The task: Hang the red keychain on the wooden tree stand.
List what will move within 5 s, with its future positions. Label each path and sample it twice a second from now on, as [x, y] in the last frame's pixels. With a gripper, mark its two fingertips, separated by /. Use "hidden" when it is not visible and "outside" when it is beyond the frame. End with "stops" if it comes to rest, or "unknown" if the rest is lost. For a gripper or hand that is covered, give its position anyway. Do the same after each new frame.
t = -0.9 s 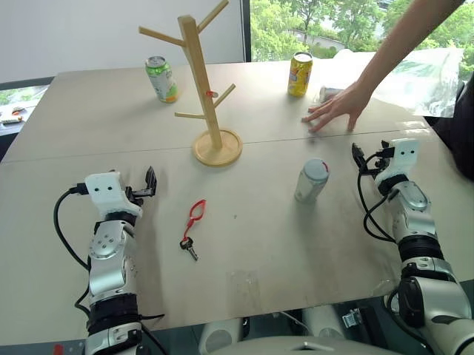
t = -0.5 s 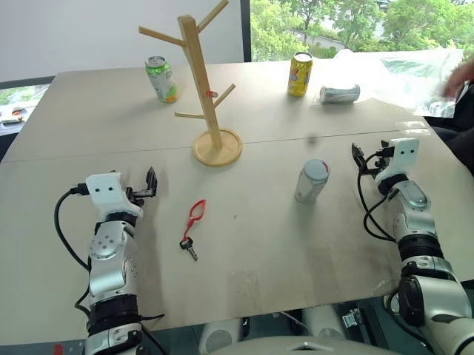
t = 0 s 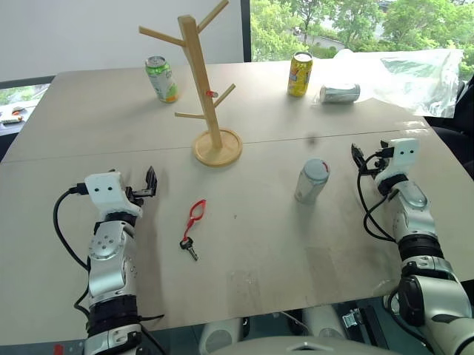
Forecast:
tall silver can: [312, 181] [312, 181] [312, 181] [312, 181] [309, 178] [413, 133] [442, 141] [446, 149] stops
left gripper: [113, 169]/[152, 166] [182, 177]/[215, 196] [222, 209]/[247, 241] [228, 217]/[252, 250] [230, 209]/[256, 242] [233, 201]/[259, 233] [234, 199]/[261, 230] [237, 197]/[263, 228] [217, 182]/[248, 204] [178, 199]/[213, 202] [167, 228]/[202, 236]
right gripper: [353, 143]/[381, 141] [361, 118]/[390, 112] [315, 154]/[337, 136] [290, 184]/[315, 166] [290, 185]/[311, 173] [393, 137]/[418, 130] [426, 140]/[452, 132] [433, 127]/[463, 119] [403, 93]/[437, 85] [319, 204]/[329, 173] [312, 250]/[313, 215]

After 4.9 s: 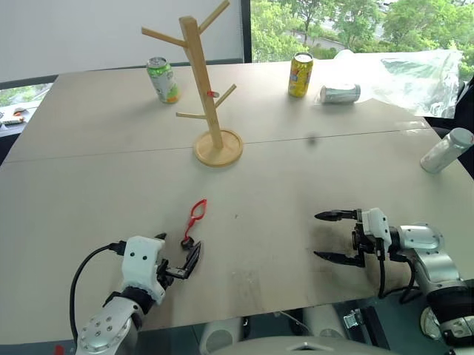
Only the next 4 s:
red keychain with key: [192, 229] [192, 229] [192, 229] [192, 228] [193, 214] [203, 160] [213, 106] [218, 106] [221, 112]
left gripper: [166, 233]/[201, 241] [173, 207]/[205, 216] [180, 212]/[202, 218] [188, 216]/[199, 219] [193, 206]/[197, 207] [202, 156]/[206, 157] [211, 106]/[215, 106] [218, 105]/[221, 105] [216, 107]/[230, 108]
right gripper: [313, 251]/[314, 216] [309, 246]/[311, 211] [308, 242]/[311, 208] [307, 239]/[312, 205] [308, 226]/[313, 192] [315, 176]/[322, 141] [321, 126]/[330, 89] [318, 127]/[328, 91] [317, 129]/[327, 92]

